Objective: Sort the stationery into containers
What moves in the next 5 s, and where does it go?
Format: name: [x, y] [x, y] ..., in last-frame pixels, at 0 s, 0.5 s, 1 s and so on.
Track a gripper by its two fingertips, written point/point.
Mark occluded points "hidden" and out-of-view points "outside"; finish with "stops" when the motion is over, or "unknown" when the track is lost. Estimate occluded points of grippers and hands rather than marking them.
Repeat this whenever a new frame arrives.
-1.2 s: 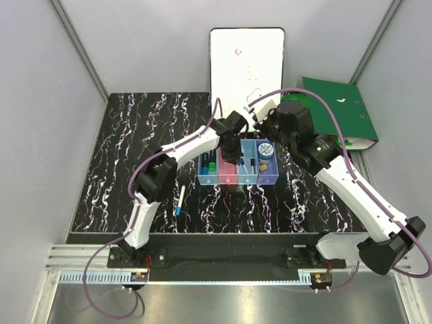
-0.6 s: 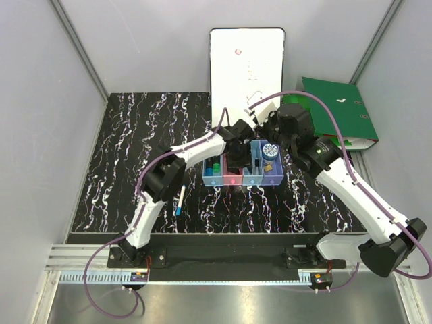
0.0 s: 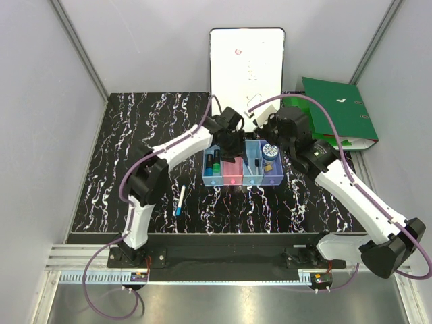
white marker with yellow cap: hidden hidden hidden [232, 150] [229, 157] [230, 161] [229, 165] stops
robot's left gripper: [235, 162]/[247, 160] [216, 143]/[237, 139] [174, 132]/[197, 132] [161, 157]/[183, 164] [160, 154]/[182, 161] [161, 157]/[182, 164] [161, 162]/[182, 168] [156, 168]/[178, 177] [156, 185]/[178, 191] [170, 194]/[190, 199] [179, 197]/[188, 200]
robot's right gripper: [265, 124]/[266, 123] [266, 124]/[267, 123] [248, 136]/[249, 135] [227, 148]/[229, 148] [230, 158]/[231, 157] [230, 159]/[234, 158] [230, 152]/[238, 148] [245, 113]/[263, 91] [269, 101]/[291, 77] [268, 106]/[289, 82] [269, 105]/[291, 82]

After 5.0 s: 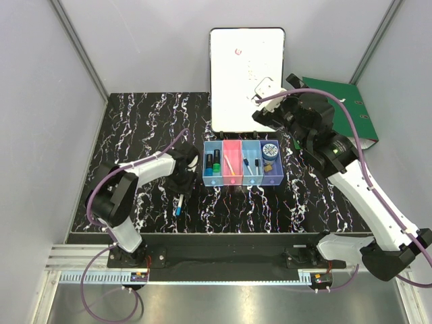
white marker with blue cap: [180, 200] [182, 201] [182, 199] [187, 181] [200, 151] [222, 151] [233, 152] [232, 157] [234, 161] [238, 163] [238, 163]
robot's left gripper: [178, 197]/[188, 200] [184, 199]/[186, 200] [184, 198]/[186, 198] [186, 176]/[187, 176] [200, 139]/[201, 139] [225, 147]/[226, 146] [233, 150]/[234, 150] [231, 156]/[232, 156] [229, 158]/[237, 157] [229, 138]/[240, 139] [159, 110]/[185, 116]
robot's right gripper: [269, 105]/[291, 82] [269, 93]/[294, 71] [271, 93]/[296, 71] [270, 95]/[295, 73] [270, 96]/[294, 74] [270, 99]/[294, 77] [271, 98]/[295, 76] [271, 98]/[295, 77] [272, 98]/[296, 77] [275, 107]/[300, 86] [280, 126]/[305, 106]

